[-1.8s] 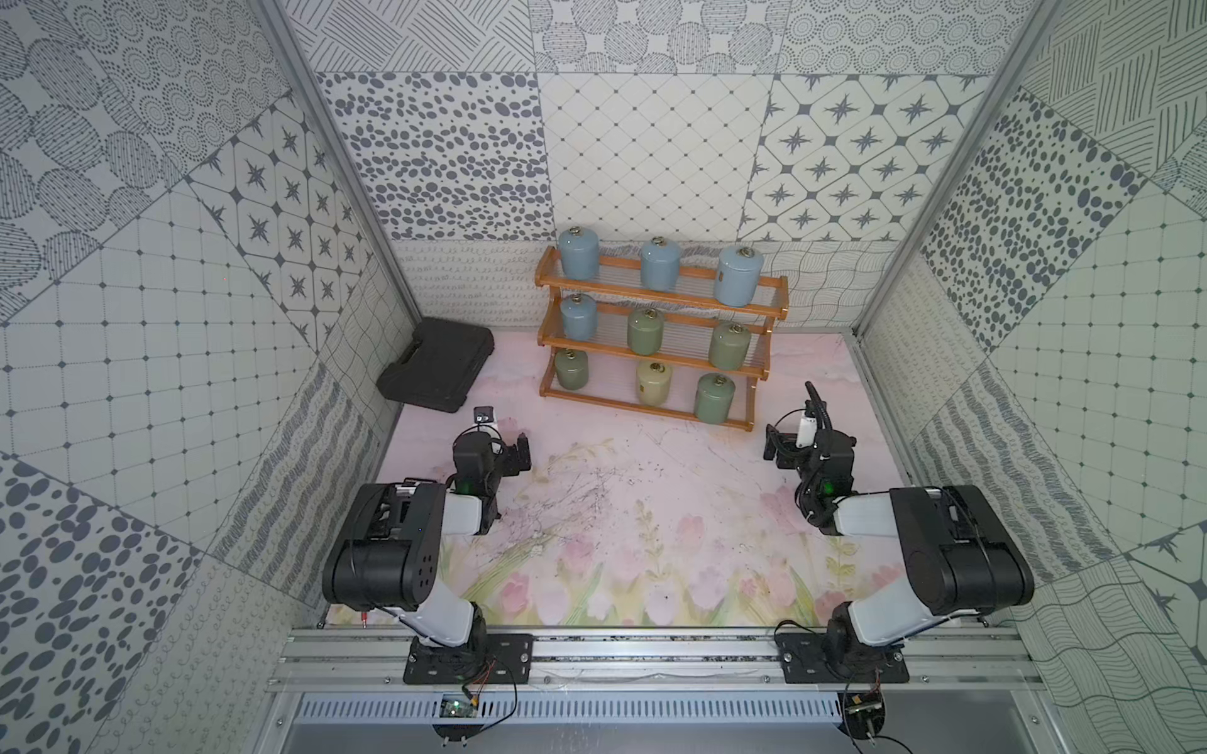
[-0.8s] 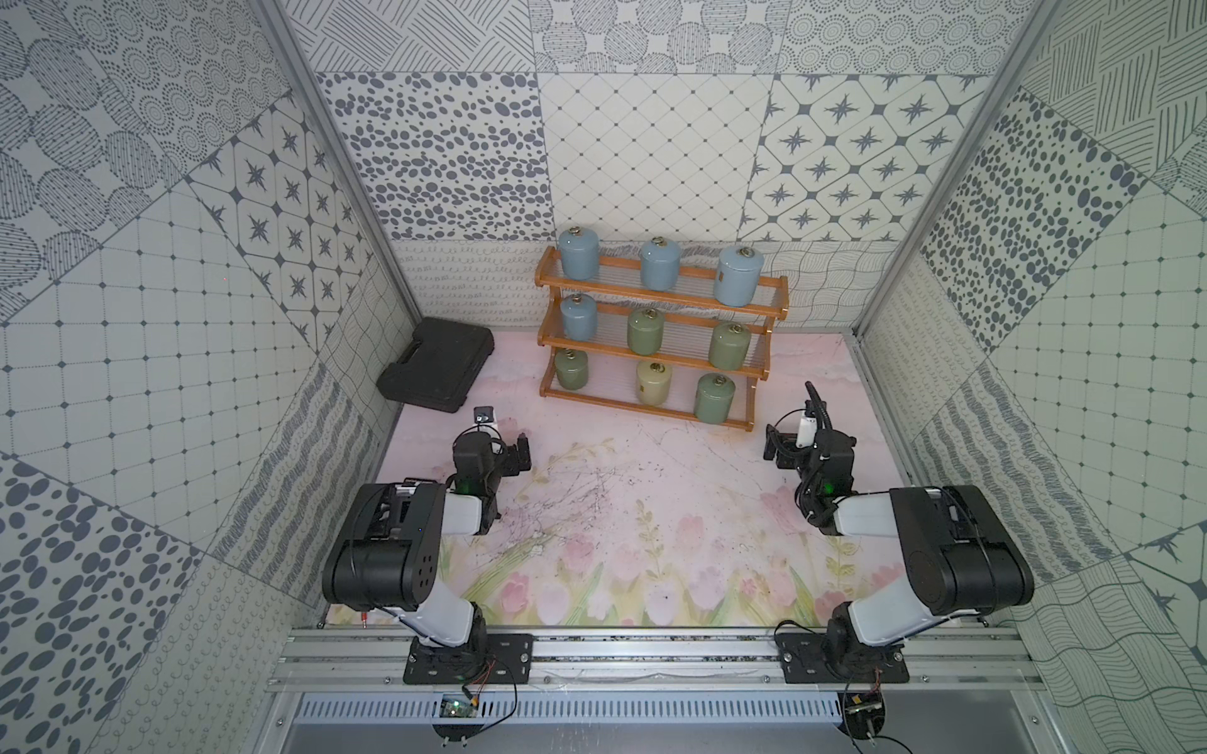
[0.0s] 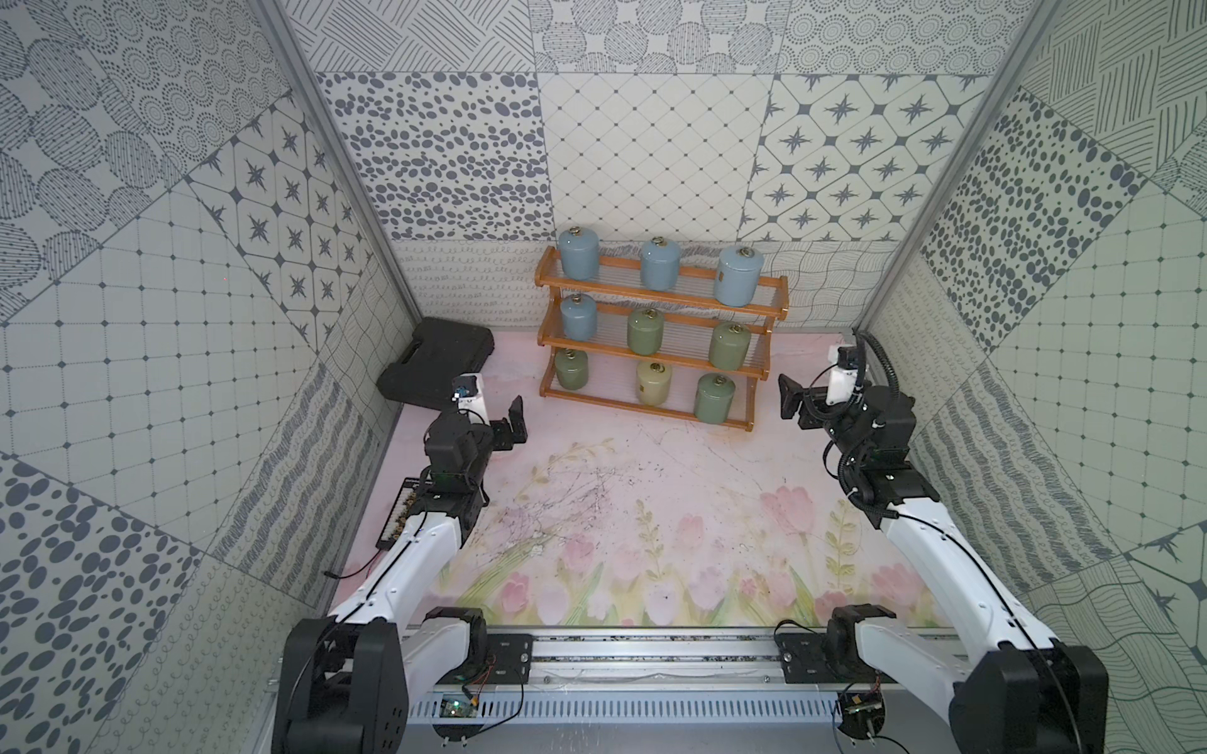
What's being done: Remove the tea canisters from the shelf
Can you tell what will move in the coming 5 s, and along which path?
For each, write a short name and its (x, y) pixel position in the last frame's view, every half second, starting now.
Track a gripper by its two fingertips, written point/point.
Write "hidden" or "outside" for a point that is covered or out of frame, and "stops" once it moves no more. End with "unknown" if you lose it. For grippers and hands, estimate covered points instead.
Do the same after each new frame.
blue tea canister: (737, 275) (737, 275) (737, 275) (737, 275) (737, 275) (737, 275) (737, 275) (740, 275) (739, 294) (728, 336) (694, 416)
robot's left gripper: (472, 402)/(521, 401) (514, 425)/(558, 428) (540, 452)/(580, 457) (556, 463)/(596, 470) (562, 466)/(601, 474) (560, 467)/(600, 475) (554, 471)/(595, 478) (550, 472)/(591, 479) (544, 469)/(586, 475) stops
robot's right gripper: (778, 378)/(828, 373) (762, 326)/(809, 314) (737, 275)/(782, 269) (719, 254)/(764, 248) (712, 256)/(758, 249) (710, 269)/(755, 262) (707, 267)/(750, 259) (708, 267)/(745, 259) (710, 278)/(746, 269) (705, 323)/(739, 309) (665, 428)/(694, 404)

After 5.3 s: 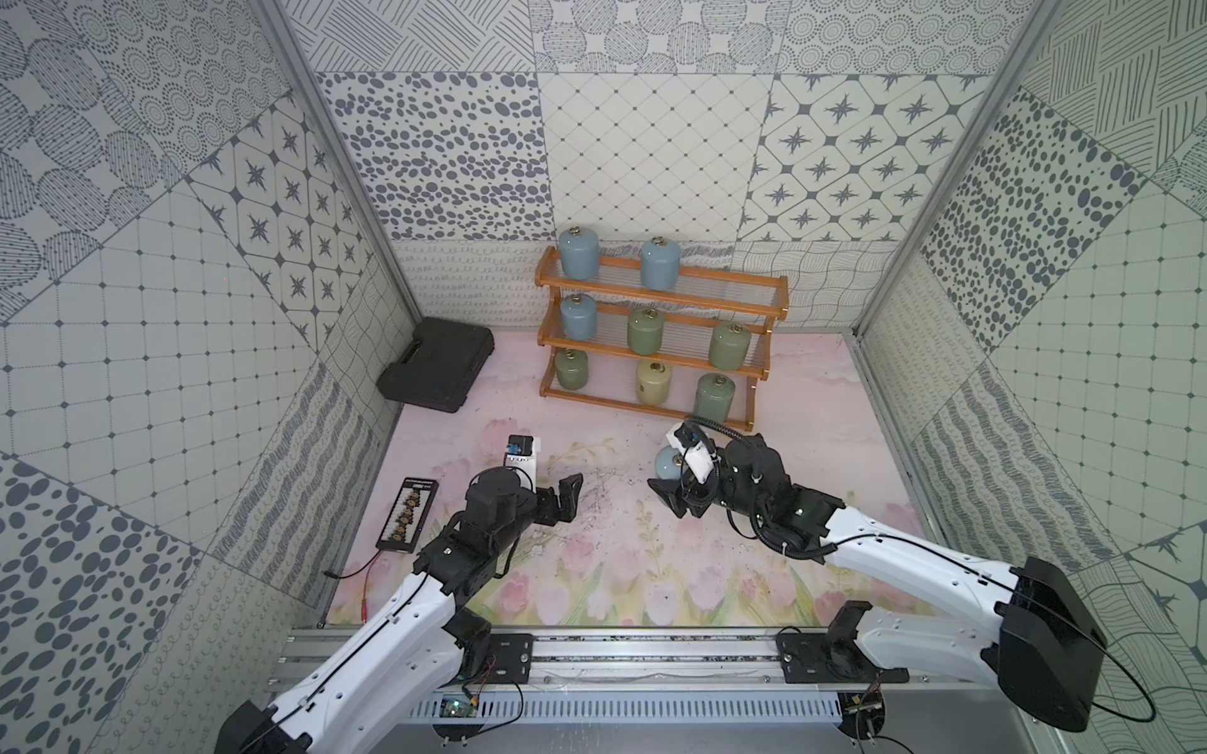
blue tea canister: (673, 469) (656, 526) (637, 553) (632, 558) (634, 559) (640, 561) stops
robot's left gripper: (536, 472)/(580, 478) (540, 467)/(584, 474) (541, 473)/(584, 476) (539, 481)/(581, 481) (539, 483)/(581, 482) (539, 482)/(581, 481) (539, 482)/(581, 481) (538, 479)/(581, 478) (543, 437)/(588, 441) (531, 322)/(578, 325) (545, 260)/(589, 266)
robot's right gripper: (648, 483)/(675, 452) (637, 547)/(660, 511) (613, 577)/(634, 538) (608, 580)/(631, 540) (609, 579)/(633, 540) (621, 579)/(646, 539) (619, 580)/(648, 537) (622, 572)/(652, 528) (638, 521)/(674, 483) (643, 472)/(680, 443) (645, 473)/(681, 447)

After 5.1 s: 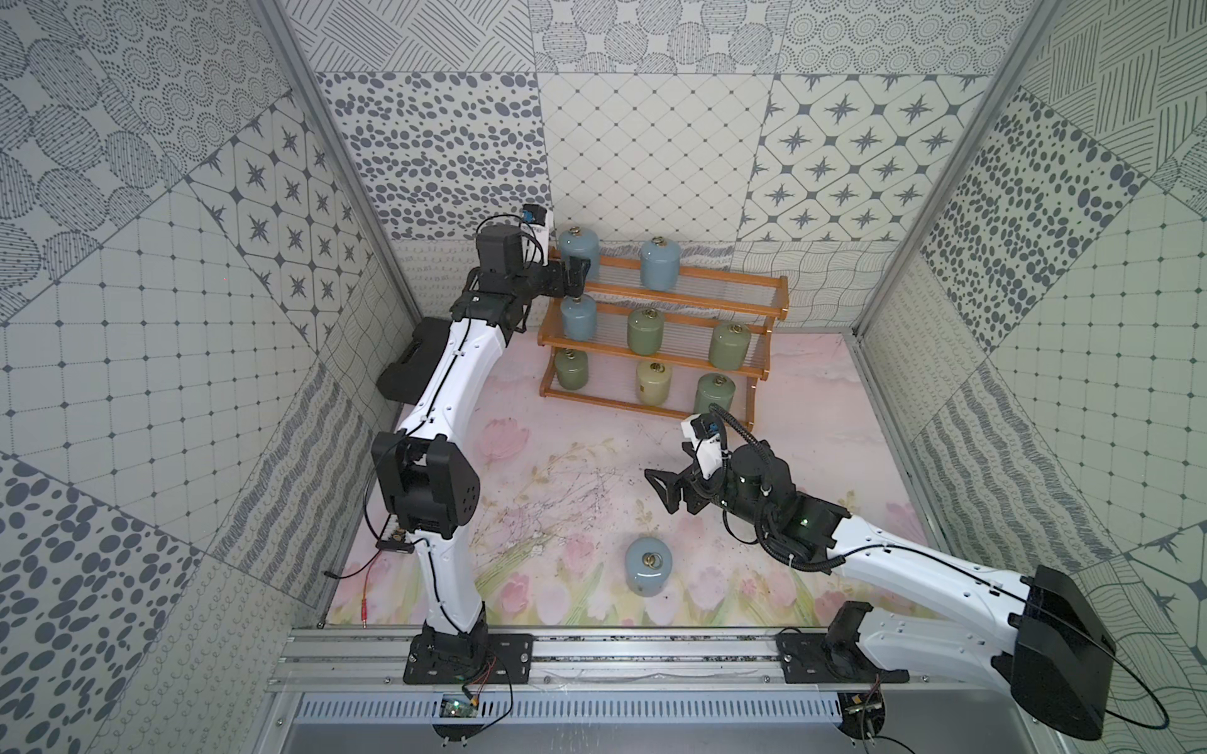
blue tea canister: (577, 253) (577, 253) (574, 253) (573, 253) (570, 265) (572, 323) (575, 392) (578, 461) (582, 511) (586, 532) (588, 540)
robot's left gripper: (548, 257)/(591, 263) (554, 246)/(596, 253) (559, 241)/(599, 247) (566, 239)/(599, 243) (565, 249)/(599, 254) (562, 308)/(595, 313) (565, 384)/(601, 394) (566, 448)/(602, 461) (569, 497)/(605, 513) (570, 516)/(606, 532) (572, 524)/(609, 540)
robot's right gripper: (645, 473)/(681, 448) (646, 473)/(683, 448) (649, 471)/(686, 447) (649, 471)/(686, 447) (652, 471)/(690, 447) (660, 472)/(697, 449) (669, 481)/(706, 456) (674, 495)/(711, 467) (673, 502)/(708, 472) stops

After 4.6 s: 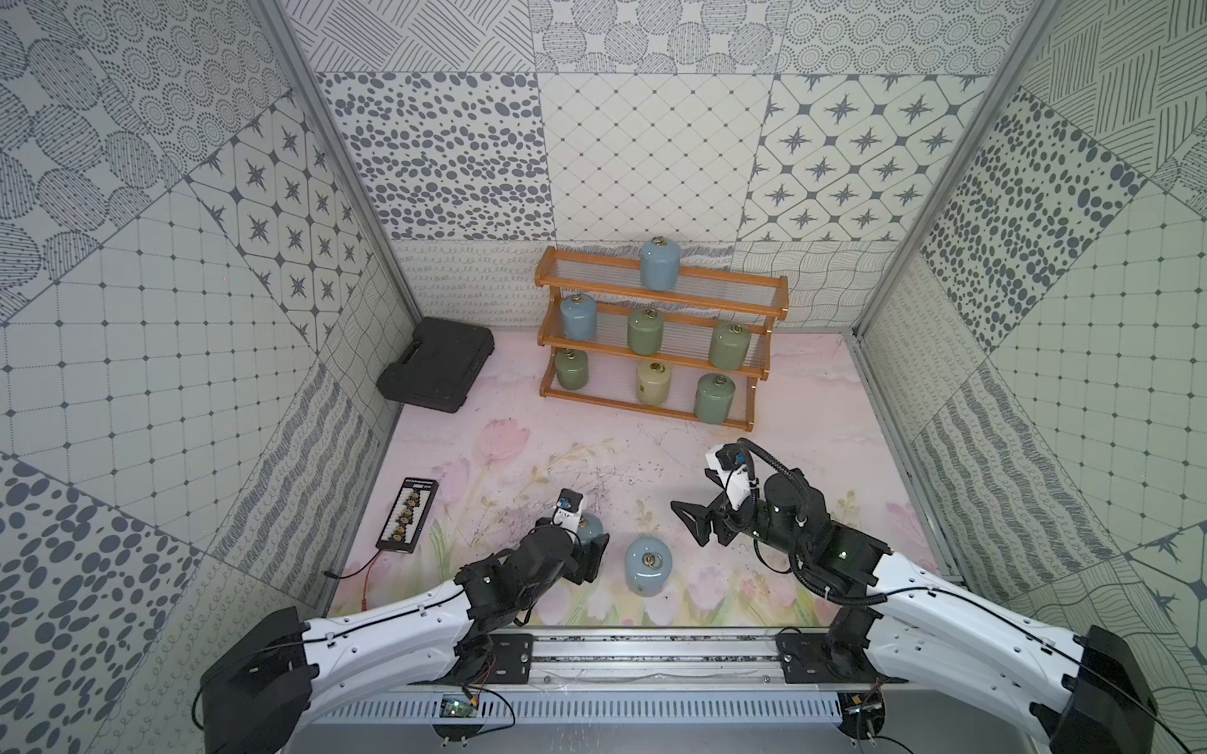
blue tea canister: (586, 535) (588, 541) (590, 545) (592, 549) (592, 553) stops
robot's left gripper: (571, 520)/(606, 537) (572, 525)/(609, 540) (573, 528)/(611, 542) (573, 533)/(611, 545) (573, 537)/(613, 549) (572, 542)/(613, 553) (571, 545)/(613, 558) (572, 542)/(618, 556) (565, 537)/(612, 551) (548, 528)/(593, 538) (549, 527)/(596, 537)

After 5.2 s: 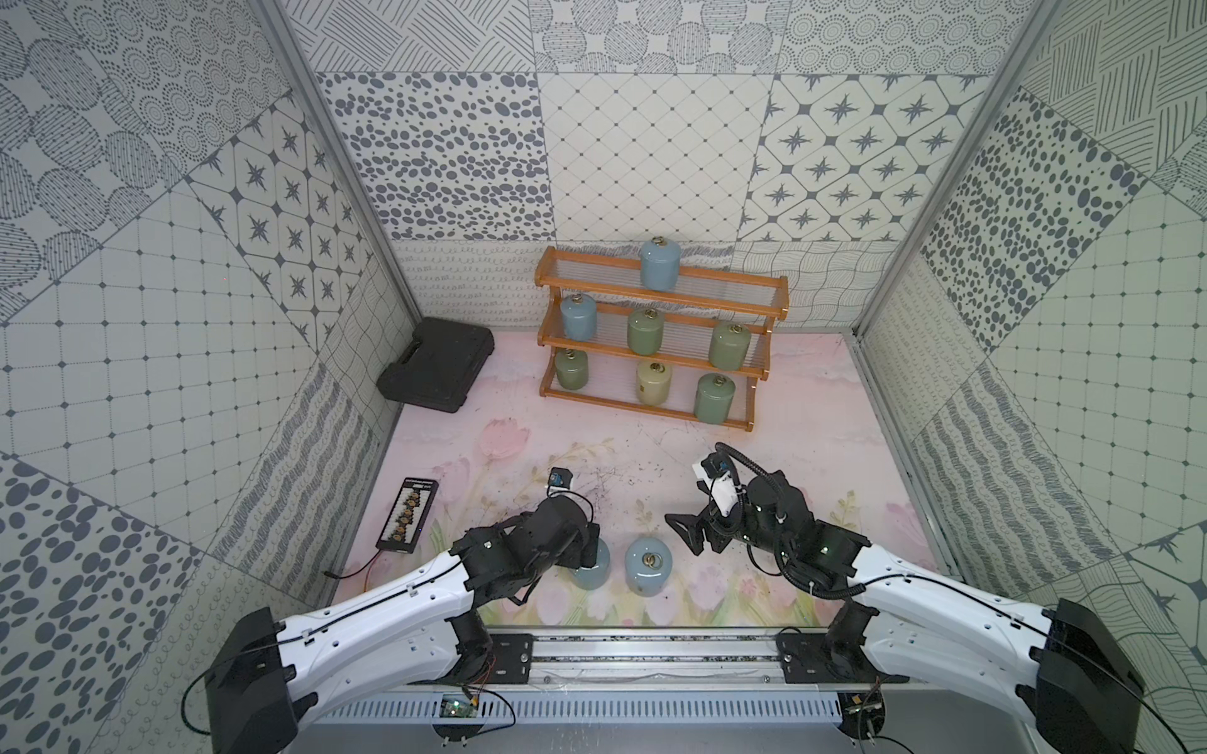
robot's left gripper: (551, 522)/(597, 531) (562, 524)/(605, 534) (567, 532)/(608, 540) (568, 518)/(615, 528) (561, 484)/(607, 492) (561, 471)/(607, 478) (559, 477)/(604, 484) stops
robot's right gripper: (666, 519)/(697, 487) (663, 522)/(693, 490) (662, 522)/(693, 490) (660, 500)/(693, 469) (652, 382)/(692, 359) (650, 304)/(692, 286) (642, 277)/(683, 260) (632, 253)/(674, 238) stops

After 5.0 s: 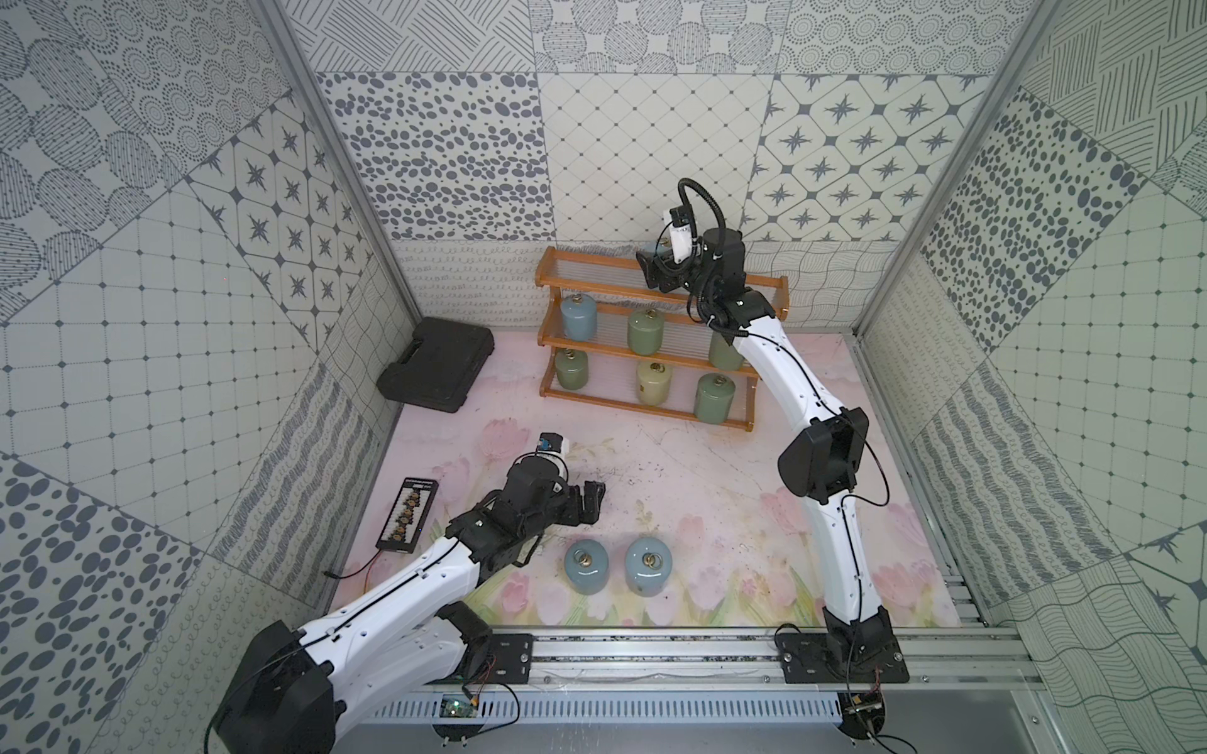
blue tea canister: (666, 266) (671, 283) (698, 332) (710, 404) (711, 479) (711, 522) (711, 539) (711, 547) stops
robot's left gripper: (559, 483)/(603, 487) (559, 485)/(604, 488) (562, 485)/(606, 489) (562, 480)/(606, 484) (554, 489)/(597, 494) (552, 500)/(595, 504) stops
robot's right gripper: (635, 253)/(667, 240) (644, 277)/(676, 261) (670, 329)/(702, 311) (684, 400)/(715, 380) (684, 479)/(715, 456) (685, 523)/(714, 499) (687, 538)/(717, 514) (684, 549)/(713, 523) stops

